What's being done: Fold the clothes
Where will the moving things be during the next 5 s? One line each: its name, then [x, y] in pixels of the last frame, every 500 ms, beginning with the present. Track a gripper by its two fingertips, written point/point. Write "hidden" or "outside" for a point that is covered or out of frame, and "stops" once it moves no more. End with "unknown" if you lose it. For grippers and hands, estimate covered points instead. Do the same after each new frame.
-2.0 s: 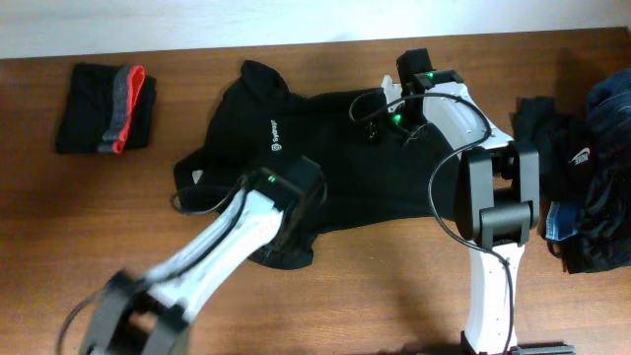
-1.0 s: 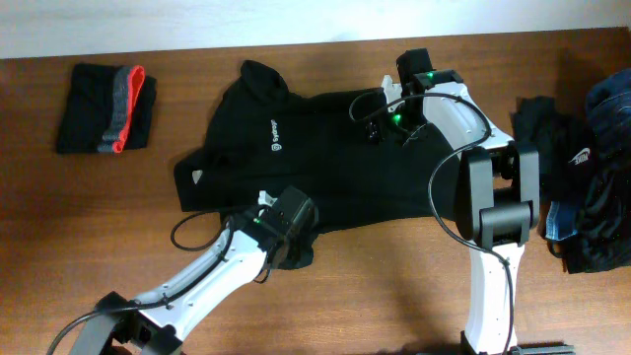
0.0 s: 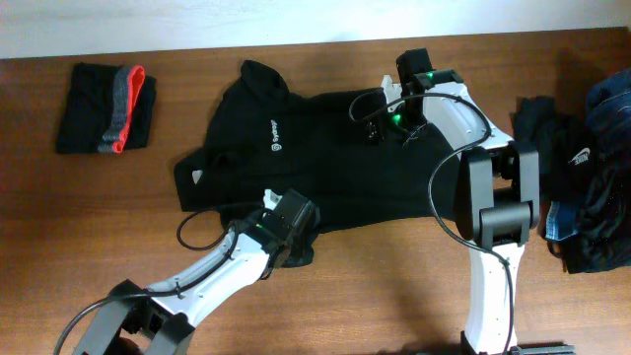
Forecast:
robot's left gripper: [279, 244]/[279, 244] [267, 234]/[267, 234] [286, 260]/[286, 260] [276, 258]/[276, 258] [273, 250]/[273, 250] [277, 266]/[277, 266] [310, 302]/[310, 302] [287, 235]/[287, 235] [248, 99]/[248, 99] [245, 87]/[245, 87] [253, 64]/[253, 64]

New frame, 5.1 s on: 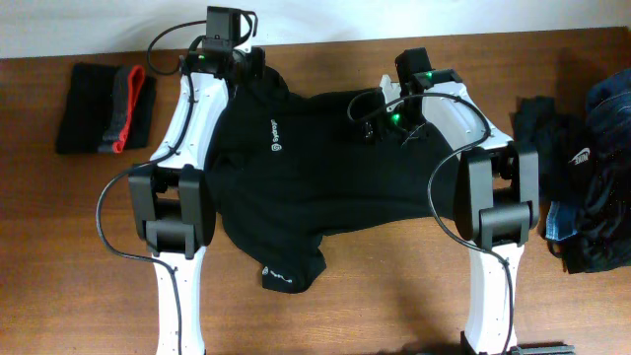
robot's left gripper: [254, 62]/[254, 62] [260, 76]/[260, 76] [262, 92]/[262, 92] [263, 91]/[263, 91] [265, 70]/[265, 70] [234, 33]/[277, 37] [199, 61]/[251, 62] [192, 66]/[246, 62] [185, 151]/[243, 148] [208, 224]/[256, 216] [223, 242]/[267, 232]
robot's right gripper: [364, 140]/[400, 136] [364, 140]/[400, 136] [364, 140]/[400, 136] [364, 140]/[400, 136] [364, 140]/[400, 136] [363, 138]/[399, 134] [395, 90]/[438, 90] [494, 90]/[538, 107] [507, 138]/[560, 157] [485, 193]/[534, 212] [463, 206]/[504, 227]

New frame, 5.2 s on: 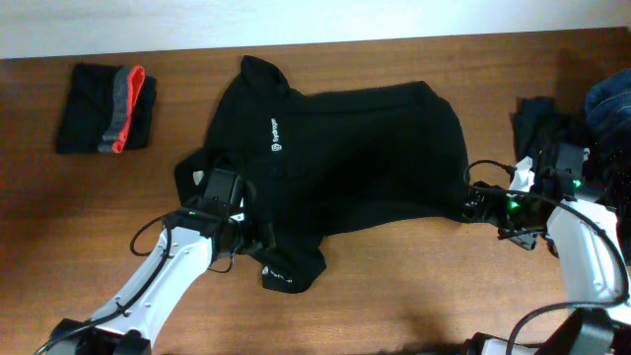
robot's left gripper: [228, 246]/[271, 235] [228, 247]/[272, 236] [228, 246]/[272, 235] [228, 246]/[272, 235] [228, 246]/[272, 235] [230, 249]/[273, 238] [234, 274]/[277, 262] [258, 279]/[299, 274] [267, 283]/[277, 282] [276, 269]/[276, 269] [270, 236]/[270, 236]
robot's right gripper: [460, 208]/[500, 230] [453, 209]/[490, 231] [451, 204]/[487, 225] [442, 193]/[475, 210] [436, 189]/[467, 202] [441, 197]/[472, 211] [447, 205]/[474, 218] [446, 208]/[473, 221] stops

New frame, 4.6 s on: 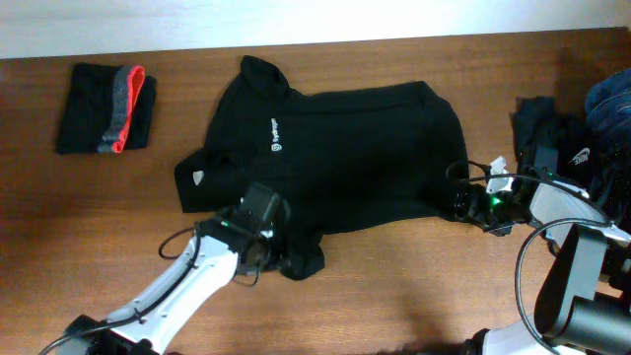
black T-shirt with white logo: [320, 165] [320, 163] [320, 160] [319, 157] [319, 154] [319, 152] stops
robot's left gripper: [278, 257]/[278, 257] [268, 235]/[268, 235] [279, 238]/[280, 238] [272, 211]/[272, 211] [255, 206]/[258, 205] [247, 205]/[247, 205] [235, 208]/[235, 208] [228, 209]/[228, 209] [225, 212]/[225, 212] [224, 215]/[224, 215] [216, 216]/[218, 215]
robot's right gripper: [447, 209]/[470, 220] [451, 214]/[464, 221] [458, 206]/[458, 206] [457, 196]/[457, 196] [455, 188]/[456, 188] [458, 187]/[459, 188] [465, 188]/[466, 189] [465, 187]/[466, 188] [468, 181]/[468, 182] [475, 184]/[475, 185] [474, 184]/[475, 184]

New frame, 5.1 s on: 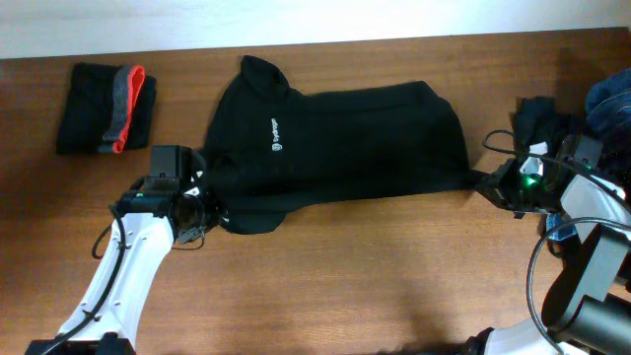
robot's left gripper: [216, 216]/[218, 215] [220, 204]/[222, 203] [214, 205]/[219, 201] [213, 199]/[218, 194] [209, 194]/[214, 190] [207, 192]/[212, 185] [227, 205]/[234, 200] [249, 219]/[258, 217] [272, 216]/[283, 219] [265, 216]/[288, 221] [275, 218]/[294, 214]
robot's right gripper: [475, 184]/[475, 184] [472, 176]/[473, 176] [460, 168]/[460, 168] [462, 167]/[463, 167] [466, 164]/[467, 165] [462, 158]/[463, 159] [456, 151]/[467, 159] [446, 158]/[465, 170] [431, 161]/[452, 168] stops

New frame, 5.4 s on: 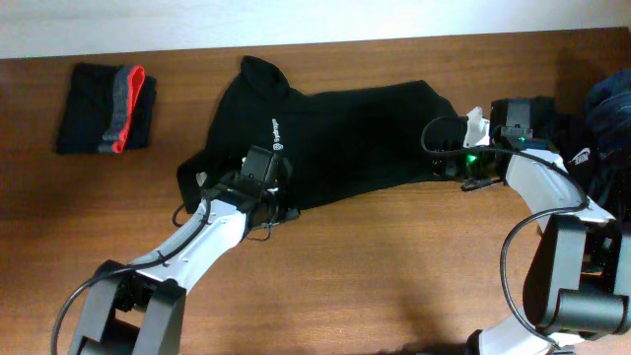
robot's left gripper: [284, 210]/[296, 206] [289, 197]/[295, 195] [278, 175]/[284, 172] [263, 180]/[277, 178] [242, 178]/[261, 190] [260, 186]/[274, 201] [268, 193]/[271, 197] [264, 174]/[264, 174] [264, 140]/[272, 147] [231, 115]/[267, 138] [275, 177]/[275, 177]

